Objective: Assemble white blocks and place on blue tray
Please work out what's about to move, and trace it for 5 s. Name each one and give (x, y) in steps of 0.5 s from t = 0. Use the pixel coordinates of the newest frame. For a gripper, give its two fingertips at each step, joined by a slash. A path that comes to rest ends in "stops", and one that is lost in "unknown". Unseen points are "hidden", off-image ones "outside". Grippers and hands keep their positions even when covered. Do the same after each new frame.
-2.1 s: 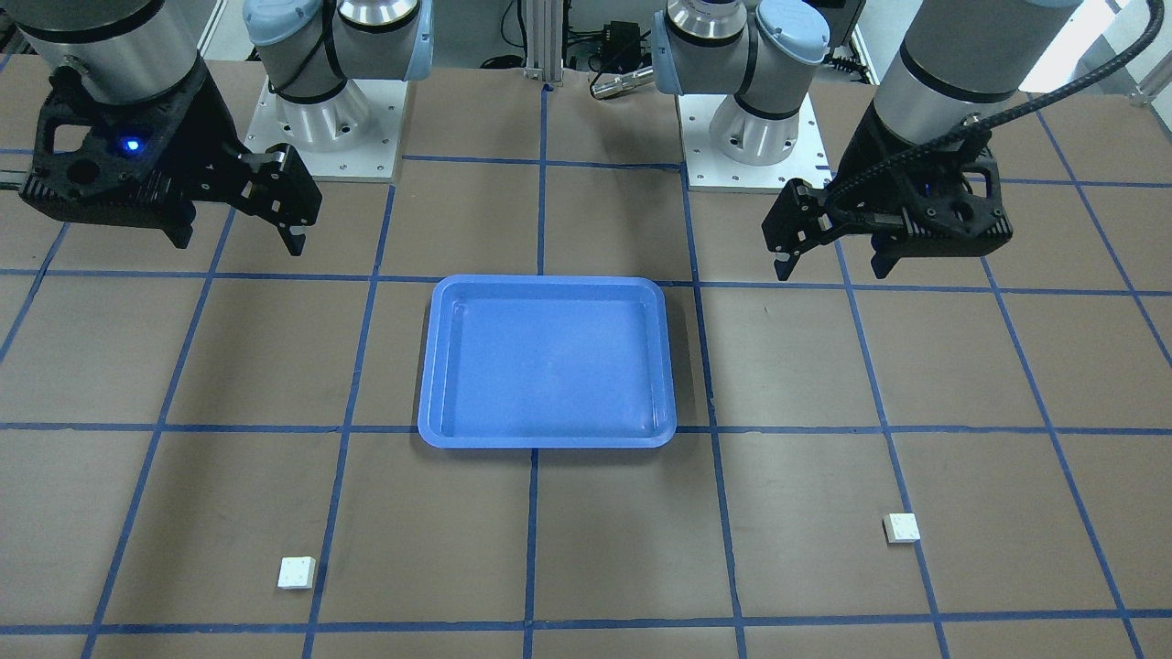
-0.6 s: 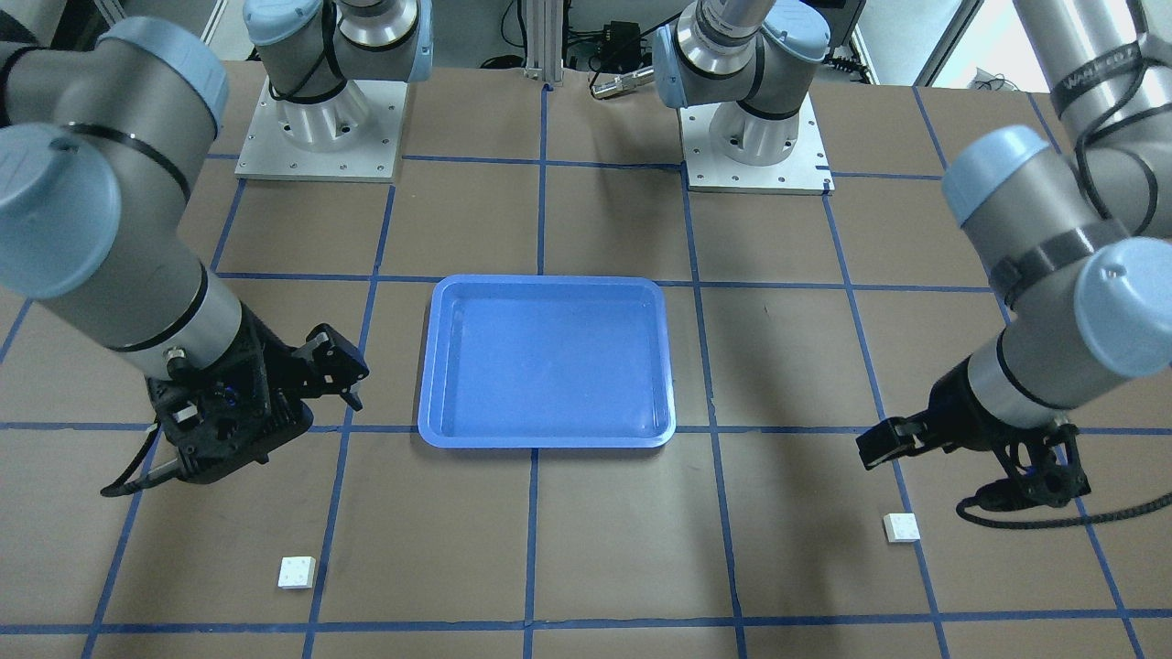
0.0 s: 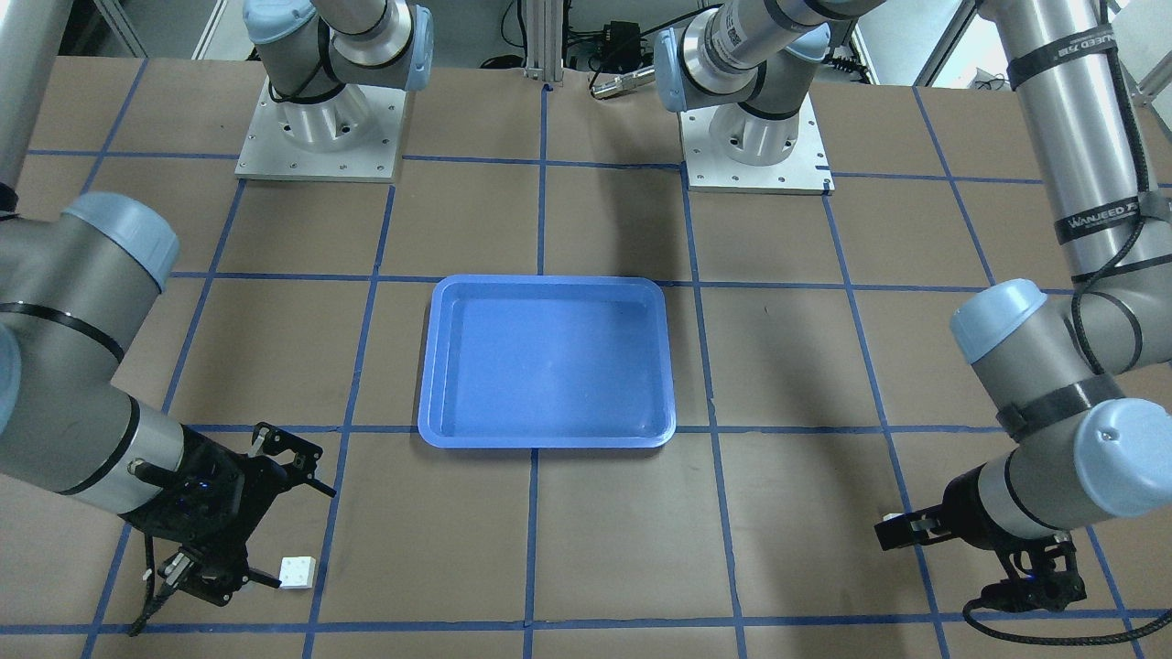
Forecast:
small white block: (297, 573) (297, 573) (297, 573) (297, 573) (298, 573) (327, 504) (364, 416) (401, 355) (439, 319) (464, 331) (487, 353)
small white block: (901, 527) (903, 527) (905, 527) (887, 513) (844, 484) (756, 441) (655, 394) (599, 368) (581, 362) stops
robot's left gripper: (950, 526)/(883, 540) (930, 528)/(870, 537) (921, 528)/(877, 531) (917, 523)/(893, 524) (863, 487)/(839, 487) (752, 441)/(725, 441) (645, 390)/(621, 391) (606, 374)/(582, 378) (590, 366)/(567, 369) (585, 360)/(562, 363) (608, 352)/(547, 358)
robot's right gripper: (328, 495)/(276, 577) (301, 532)/(262, 614) (290, 537)/(266, 613) (296, 538)/(281, 606) (298, 560)/(292, 589) (324, 537)/(319, 568) (368, 432)/(366, 464) (397, 313)/(395, 342) (436, 300)/(434, 325) (474, 341)/(472, 363) (490, 356)/(488, 379)

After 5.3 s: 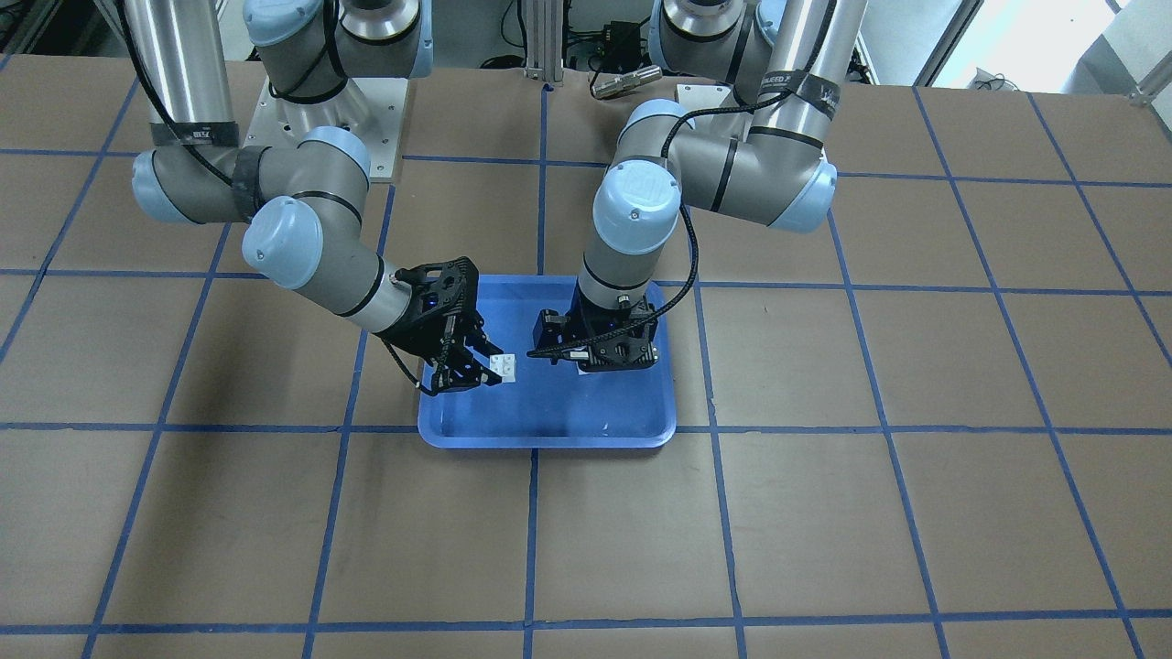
small white block: (502, 368) (532, 375) (556, 373) (559, 368) (562, 362) stops
robot's left gripper: (617, 355)/(556, 359) (648, 367)/(599, 369) (624, 360)/(618, 360) (611, 351)/(611, 351) stops
robot's right gripper: (501, 358)/(500, 380) (534, 366)/(533, 388) (556, 364)/(556, 386) (557, 355)/(556, 377) (557, 351)/(556, 372) (568, 344)/(569, 365) (570, 343)/(570, 364) (565, 330)/(564, 383) (538, 350)/(527, 407) (498, 335)/(473, 397) (462, 314)/(414, 378)

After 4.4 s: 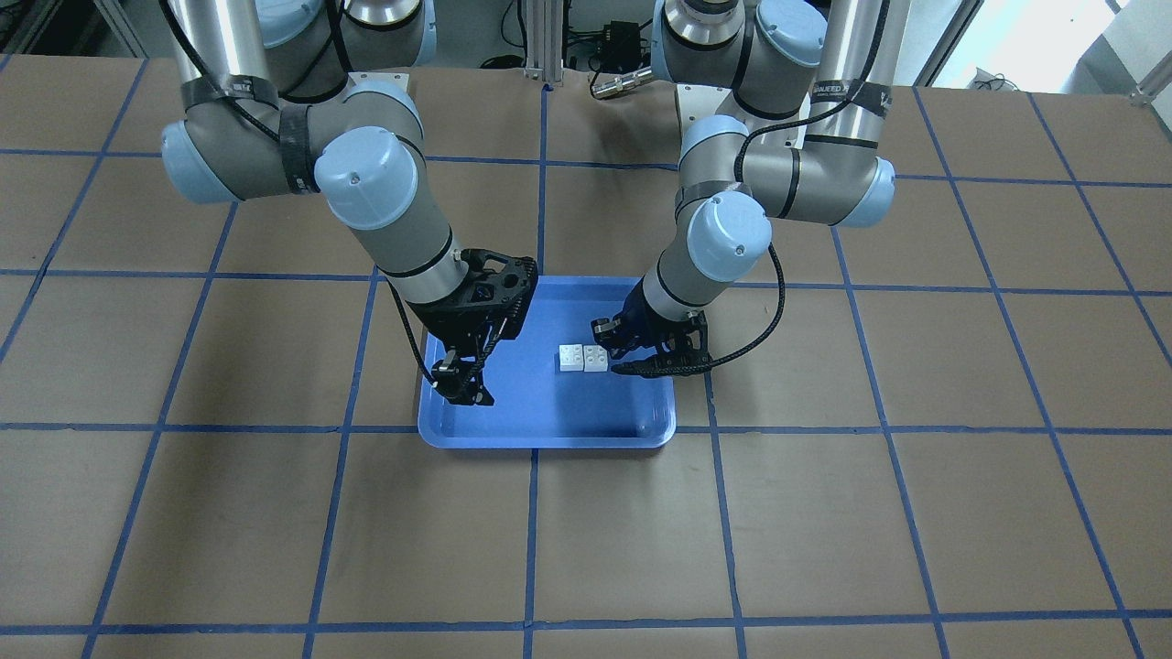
robot's left gripper: (612, 352)/(612, 352) (609, 352)/(609, 353) (605, 351)/(605, 351) (604, 352)/(604, 352) (604, 353)/(603, 353) (603, 354)/(603, 354) (618, 363)/(618, 363) (680, 347)/(676, 347) (782, 319)/(729, 324) (849, 240)/(770, 244) (832, 230)/(753, 230)
robot's right gripper: (510, 339)/(489, 400) (468, 320)/(430, 385) (430, 301)/(359, 355) (328, 265)/(230, 293) (303, 256)/(201, 265) (309, 258)/(208, 267) (308, 259)/(209, 255) stops

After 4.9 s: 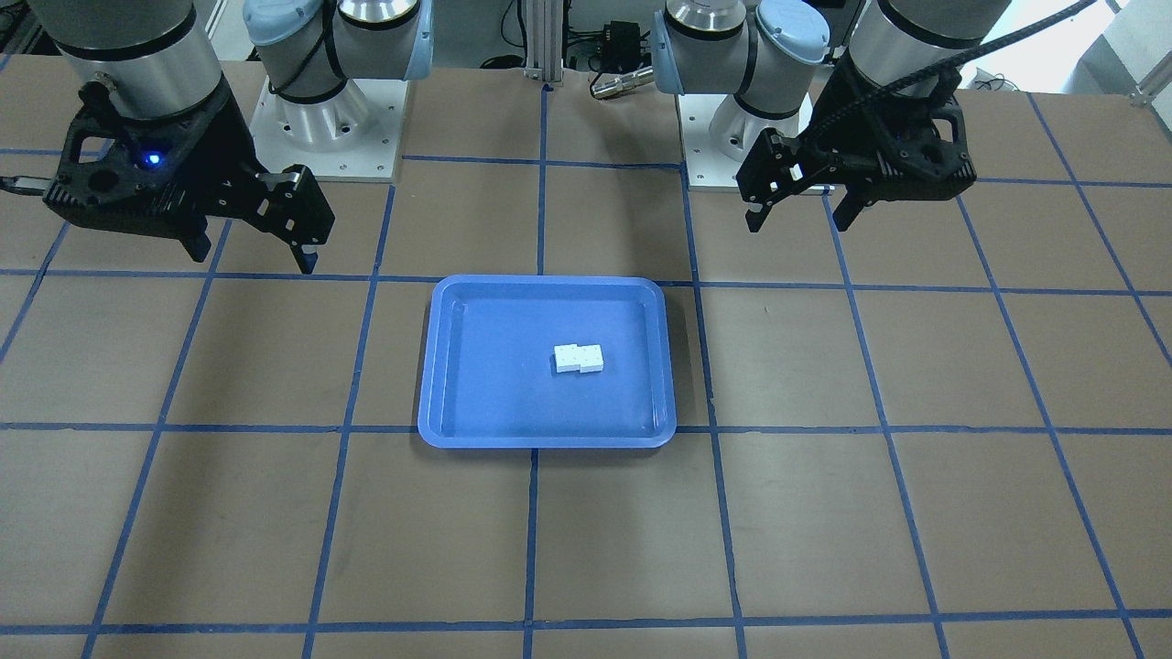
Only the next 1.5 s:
robot's left gripper: (834, 228)/(754, 229) (851, 246)/(765, 235) stops

